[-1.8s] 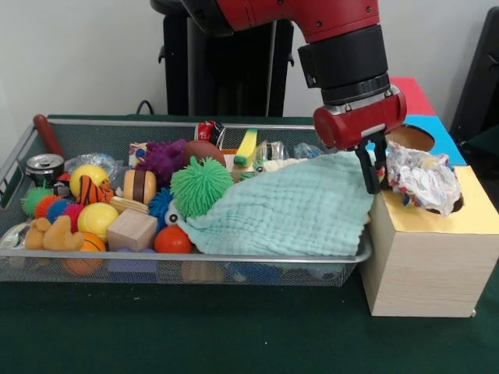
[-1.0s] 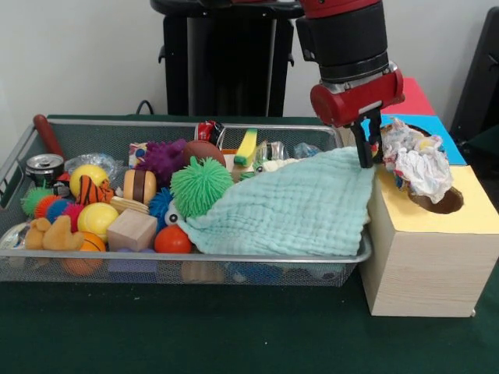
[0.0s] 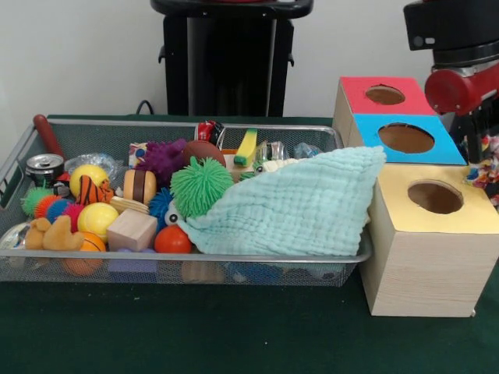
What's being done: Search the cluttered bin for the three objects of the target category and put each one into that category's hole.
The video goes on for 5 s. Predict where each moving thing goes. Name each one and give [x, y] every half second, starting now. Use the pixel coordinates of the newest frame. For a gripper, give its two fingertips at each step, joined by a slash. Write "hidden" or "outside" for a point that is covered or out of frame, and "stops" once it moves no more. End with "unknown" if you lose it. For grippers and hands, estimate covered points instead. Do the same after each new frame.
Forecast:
crumpled multicoloured paper: [491, 168] [485, 164] [459, 173] [446, 177] [441, 176] [442, 178] [443, 178] [448, 174] [432, 167] [415, 152] [428, 143]
gripper: [481, 160]/[481, 160] [456, 165]/[456, 165] [421, 166]/[421, 166] [412, 166]/[412, 166] [406, 178]/[406, 178] [397, 197]/[397, 197] [398, 197]/[398, 197] [407, 184]/[407, 184] [411, 158]/[411, 158] [409, 123]/[409, 123] [452, 111]/[452, 111]

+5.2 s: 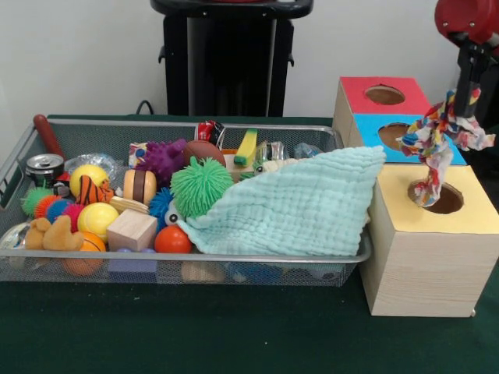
crumpled multicoloured paper: [441, 143] [441, 158] [430, 164] [421, 167] [426, 179] [434, 186] [436, 186] [437, 185] [437, 185] [437, 181] [437, 178]
gripper: [462, 112]/[462, 112] [463, 133]/[463, 133] [439, 152]/[439, 152] [419, 168]/[419, 168] [431, 198]/[431, 198] [459, 223]/[459, 223] [461, 226]/[461, 226] [461, 223]/[461, 223] [459, 222]/[459, 222] [452, 213]/[452, 213] [439, 203]/[439, 203]

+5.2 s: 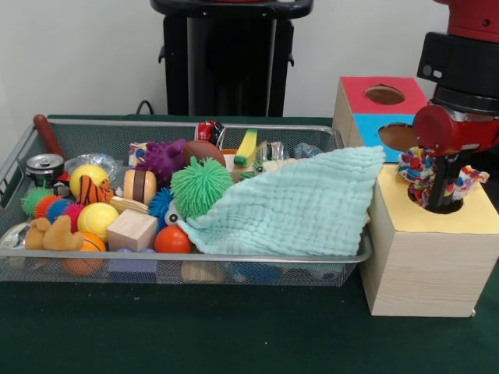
crumpled multicoloured paper: [437, 178] [437, 178] [437, 178] [437, 179] [436, 186] [435, 197] [435, 205] stops
gripper: [439, 203]/[439, 203] [434, 205]/[434, 205] [431, 206]/[431, 206] [430, 206]/[430, 206] [423, 213]/[423, 213] [413, 233]/[413, 233] [417, 242]/[417, 242] [421, 252]/[421, 252] stops

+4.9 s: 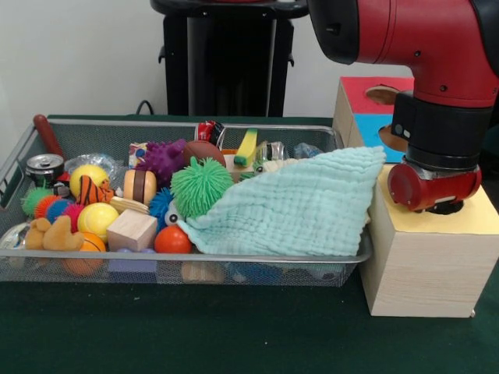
crumpled multicoloured paper: [436, 209] [436, 209] [436, 209] [436, 207] [435, 204] [435, 202] [435, 200] [431, 193] [430, 187] stops
gripper: [423, 251]/[421, 252] [423, 251]/[421, 252] [423, 251]/[421, 252] [424, 249]/[421, 250] [426, 242]/[419, 244] [433, 235]/[416, 241] [433, 234]/[416, 240] [427, 230]/[427, 230] [434, 219]/[434, 219] [440, 217]/[437, 218] [445, 214]/[426, 220]

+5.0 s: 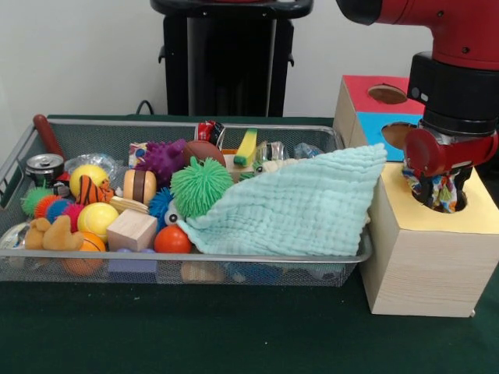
crumpled multicoloured paper: [433, 186] [433, 186] [433, 186] [433, 181] [435, 178] [436, 176] [436, 171] [436, 168] [436, 167] [435, 164] [435, 152]
wooden three-hole sorting box: [419, 198] [419, 198] [419, 198] [419, 195] [419, 195] [418, 195] [418, 193] [418, 192] [418, 192] [418, 190] [418, 185]
gripper: [445, 214]/[426, 220] [445, 214]/[426, 220] [445, 213]/[427, 219] [445, 208]/[427, 214] [445, 201]/[426, 207] [445, 197]/[427, 203] [445, 192]/[427, 198] [446, 189]/[427, 195] [445, 189]/[427, 194] [445, 188]/[427, 193] [445, 172]/[427, 178]

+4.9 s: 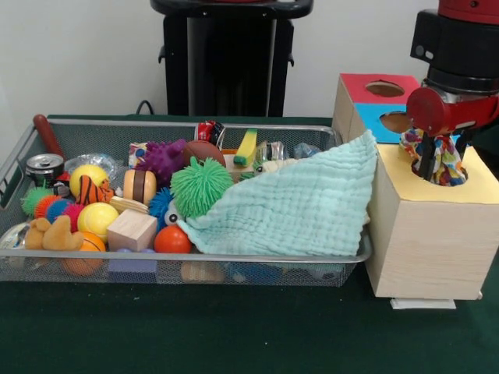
crumpled multicoloured paper: [435, 156] [434, 137] [440, 148] [454, 126] [452, 125] [441, 160] [449, 203] [452, 198] [455, 190] [458, 182] [456, 179]
wooden three-hole sorting box: [418, 186] [418, 180] [417, 199] stops
gripper: [445, 176]/[427, 181] [446, 154]/[427, 160] [457, 134]/[457, 134] [474, 111]/[474, 111] [468, 115]/[468, 115] [455, 153]/[455, 153] [461, 194]/[461, 194] [465, 198]/[465, 198] [473, 185]/[473, 185] [482, 176]/[482, 176] [475, 175]/[475, 175]

